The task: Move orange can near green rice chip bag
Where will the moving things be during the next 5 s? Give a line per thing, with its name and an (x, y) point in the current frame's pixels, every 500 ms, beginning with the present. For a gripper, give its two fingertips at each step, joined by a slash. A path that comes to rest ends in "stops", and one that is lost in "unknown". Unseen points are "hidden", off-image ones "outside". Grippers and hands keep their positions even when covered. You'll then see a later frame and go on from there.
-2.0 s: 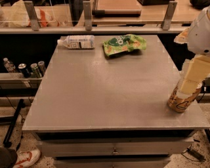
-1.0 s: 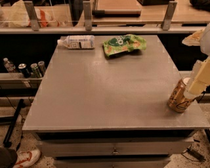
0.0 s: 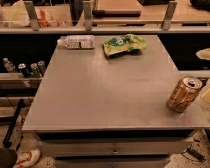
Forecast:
orange soda can: (185, 94) (185, 94) (185, 94) (185, 94) (185, 94) (184, 94) (182, 95) (183, 93) (184, 86) (185, 80) (173, 70)
robot gripper: (199, 102)/(197, 54) (202, 106)/(205, 60) (199, 110)/(208, 66) (189, 111)/(200, 69) (183, 110)/(195, 70) (176, 102)/(186, 73) (174, 95)/(181, 77) (175, 92)/(182, 75) (175, 86)/(182, 69) (176, 80)/(182, 63) (164, 71)/(170, 54)

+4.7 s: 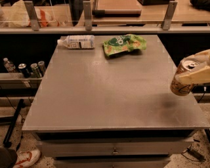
orange soda can: (185, 77) (167, 67) (148, 56) (140, 50) (140, 44) (141, 42) (140, 42) (139, 44) (137, 46) (136, 47) (135, 48)
robot gripper: (176, 78)/(182, 61) (157, 67)/(164, 50) (139, 56)/(146, 40) (131, 49)/(138, 35) (131, 43)/(138, 30) (132, 40)/(139, 27) (131, 40)/(138, 28) (129, 42)/(137, 30) (128, 43)/(135, 32) (125, 45)/(133, 33) (123, 47)/(130, 34)

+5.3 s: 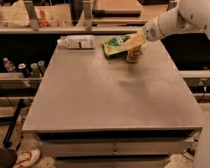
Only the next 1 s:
robot gripper: (122, 48)/(129, 35) (123, 49)/(130, 35) (127, 50)/(134, 35)

